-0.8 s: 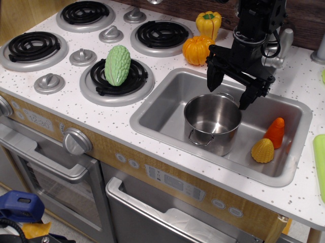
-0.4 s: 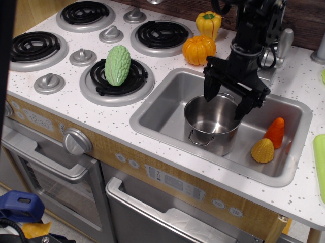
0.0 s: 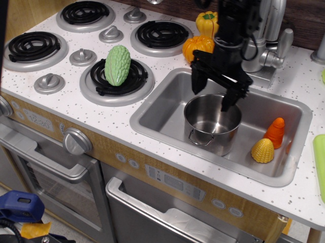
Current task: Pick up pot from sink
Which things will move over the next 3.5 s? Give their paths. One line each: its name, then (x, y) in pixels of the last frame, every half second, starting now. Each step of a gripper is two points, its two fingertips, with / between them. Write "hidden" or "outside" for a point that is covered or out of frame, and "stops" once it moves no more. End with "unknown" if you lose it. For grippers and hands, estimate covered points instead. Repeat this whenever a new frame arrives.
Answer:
steel pot: (212, 124) (212, 124) (212, 124) (212, 124) (212, 126) (212, 129) (211, 128) (215, 116)
black gripper: (196, 94)/(224, 111) (185, 102)/(210, 119) (180, 101)/(204, 118) (178, 106)/(201, 123) (181, 111)/(196, 122) (186, 114)/(191, 118) (187, 110)/(191, 113) (194, 95)/(197, 97)

